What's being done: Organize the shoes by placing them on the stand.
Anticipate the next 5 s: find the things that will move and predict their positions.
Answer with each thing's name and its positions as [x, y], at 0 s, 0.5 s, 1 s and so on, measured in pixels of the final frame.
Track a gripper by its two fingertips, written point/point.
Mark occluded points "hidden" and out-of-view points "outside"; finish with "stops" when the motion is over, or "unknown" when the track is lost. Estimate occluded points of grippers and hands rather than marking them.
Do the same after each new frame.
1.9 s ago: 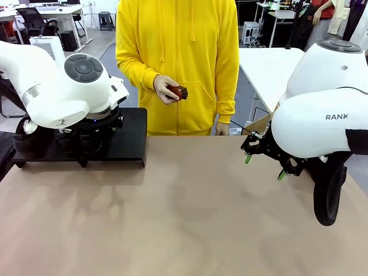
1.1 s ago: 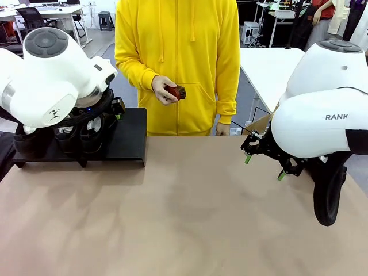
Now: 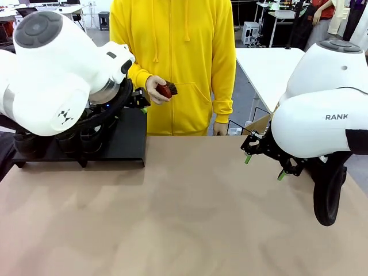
robot's left gripper: [145, 111]/[120, 115] [160, 145]/[131, 154] [162, 160]/[132, 171] [155, 158]/[125, 170] [158, 159]/[128, 170] stops
robot's right gripper: [278, 178]/[248, 162] [278, 178]/[248, 162] [298, 162]/[267, 153] [308, 152]/[279, 151] [314, 152]/[285, 154] [325, 155]/[298, 162] [326, 164]/[300, 170] [332, 161]/[305, 166] [325, 168]/[299, 172] [320, 170]/[303, 172] [316, 170]/[312, 170]

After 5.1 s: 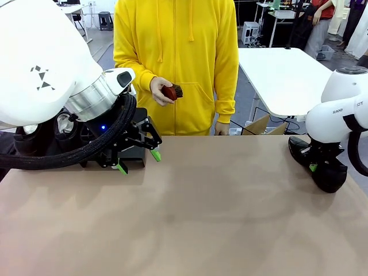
black leather shoe: [319, 164] [324, 156] [310, 155] [296, 155] [282, 154] [248, 180] [220, 203] [216, 213] [214, 215] stops
robot's right gripper: [315, 169]/[313, 170] [318, 160]/[316, 160] [307, 147]/[305, 147] [290, 156]/[288, 156] [273, 159]/[271, 159] [224, 188]/[222, 188] [214, 213]/[212, 213] [209, 223]/[207, 223] [211, 219]/[201, 218] [217, 205]/[191, 198] [224, 208]/[191, 201]

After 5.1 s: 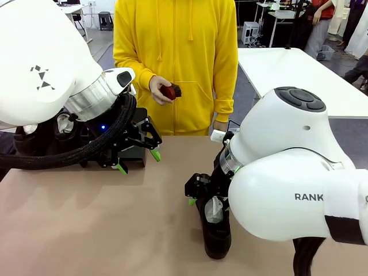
black leather shoe: [213, 216] [213, 216] [213, 216] [213, 216] [213, 216] [213, 216] [213, 216] [213, 216] [213, 216] [213, 215] [216, 209]
robot's left gripper: [158, 159]/[128, 170] [158, 159]/[128, 170] [158, 160]/[128, 171] [175, 192]/[142, 204] [199, 211]/[165, 216] [216, 225]/[184, 222] [217, 221]/[186, 221] [211, 226]/[181, 227] [212, 230]/[195, 231] [205, 230]/[203, 230] [207, 221]/[206, 221]
robot's right gripper: [224, 208]/[192, 201] [225, 207]/[192, 201] [280, 160]/[250, 148] [316, 168]/[287, 151] [315, 164]/[285, 147] stops

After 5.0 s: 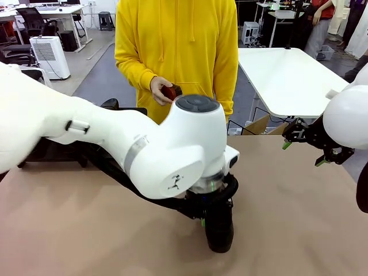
black leather shoe: [216, 209] [190, 176] [160, 147] [165, 145] [153, 133] [134, 121] [127, 118] [128, 122] [131, 126] stops
robot's left gripper: [207, 221]/[206, 221] [174, 170]/[172, 170] [147, 158]/[145, 158] [152, 159]/[150, 159] [136, 142]/[134, 142] [119, 135]/[118, 135] [114, 130]/[113, 130] [118, 136]/[117, 136] [119, 134]/[115, 134] [123, 125]/[106, 126] [120, 117]/[100, 118]

